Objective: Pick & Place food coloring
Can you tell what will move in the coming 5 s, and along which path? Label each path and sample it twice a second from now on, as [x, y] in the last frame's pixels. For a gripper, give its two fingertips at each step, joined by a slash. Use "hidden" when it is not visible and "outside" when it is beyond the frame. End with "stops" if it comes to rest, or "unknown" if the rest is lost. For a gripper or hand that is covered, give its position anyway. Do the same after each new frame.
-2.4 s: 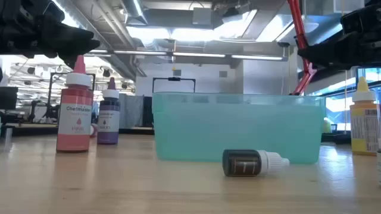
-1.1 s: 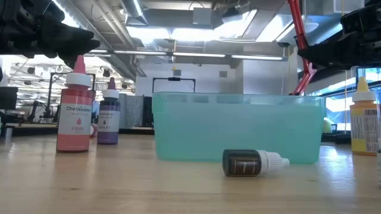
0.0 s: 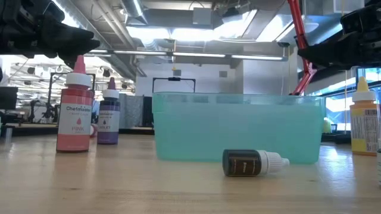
robot's left gripper: [100, 45]/[95, 38] [100, 45]/[95, 38] [100, 45]/[95, 38] [100, 45]/[95, 38] [101, 45]/[95, 38] [101, 45]/[95, 39] [105, 50]/[100, 43] [107, 52]/[99, 44] [108, 30]/[101, 15] [148, 36]/[151, 27] [186, 63]/[188, 60]

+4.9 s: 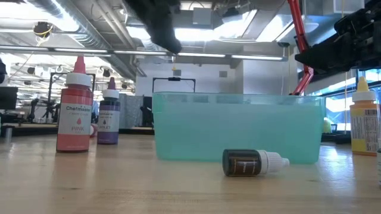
blue food coloring bottle: hidden hidden hidden hidden hidden hidden hidden [195, 79] [186, 105] [186, 116] [186, 118]
robot's left gripper: [181, 56]/[183, 52] [189, 91]/[190, 90] [186, 100]/[186, 98] [188, 104]/[188, 104] [186, 108]/[186, 108] [186, 108]/[185, 109] [193, 76]/[193, 74] [197, 66]/[195, 62] [188, 90]/[187, 89] [188, 98]/[188, 97] [188, 98]/[188, 97]

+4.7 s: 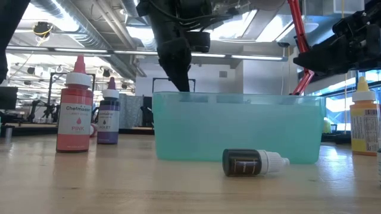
robot's left gripper: [188, 98]/[188, 97] [188, 98]/[188, 97] [188, 98]/[188, 97] [188, 97]/[188, 96] [191, 60]/[191, 56] [177, 35]/[178, 27] [161, 36]/[160, 28] stops
robot's right gripper: [298, 58]/[293, 62] [298, 58]/[293, 62] [299, 54]/[294, 58] [304, 39]/[297, 44] [313, 14]/[305, 20] [306, 38]/[297, 45] [339, 55]/[338, 61] [347, 77]/[352, 82] [349, 69]/[347, 81] [356, 94]/[352, 99] [370, 101]/[363, 103]

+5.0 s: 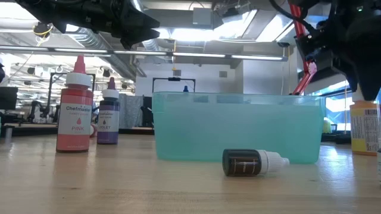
yellow food coloring bottle: [364, 117] [362, 111] [267, 60] [252, 101] [243, 120] stops
robot's right gripper: [370, 101]/[363, 103] [364, 94]/[359, 95] [273, 49]/[271, 53] [251, 90]/[248, 90] [248, 100]/[245, 100] [249, 100]/[246, 100] [249, 100]/[246, 100] [247, 100]/[245, 100] [248, 100]/[245, 99] [259, 67]/[255, 68] [274, 41]/[268, 48]

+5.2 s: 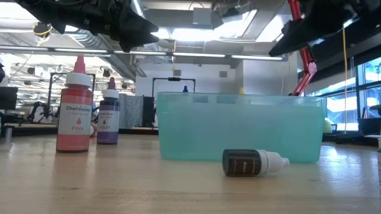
violet food coloring bottle: [109, 112] [109, 112] [109, 112] [109, 112] [109, 112] [109, 112] [109, 112] [109, 112] [110, 112] [121, 101] [172, 69]
robot's left gripper: [160, 40]/[159, 32] [154, 57]/[154, 51] [155, 56]/[154, 49] [155, 56]/[154, 48] [156, 52]/[155, 40] [142, 68]/[138, 60] [129, 91]/[123, 86] [120, 97]/[113, 93] [115, 103]/[109, 100] [121, 96]/[117, 95] [182, 22]/[181, 15]
robot's right gripper: [279, 48]/[270, 55] [287, 59]/[277, 64] [287, 59]/[277, 64] [287, 60]/[277, 65] [287, 60]/[277, 65] [288, 61]/[277, 66] [288, 61]/[277, 66] [288, 61]/[277, 66] [289, 64]/[279, 68] stops

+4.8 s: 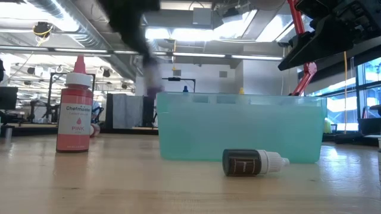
violet food coloring bottle: [151, 70] [195, 68] [208, 95] hidden hidden hidden hidden hidden hidden hidden hidden
robot's left gripper: [153, 58]/[152, 55] [199, 44]/[197, 41] [207, 82]/[205, 81] [204, 93]/[203, 93] [203, 94]/[202, 94] [217, 85]/[216, 85] [225, 79]/[224, 79] [229, 76]/[225, 76] [239, 69]/[230, 67] [242, 106]/[234, 109] [237, 135]/[228, 145]

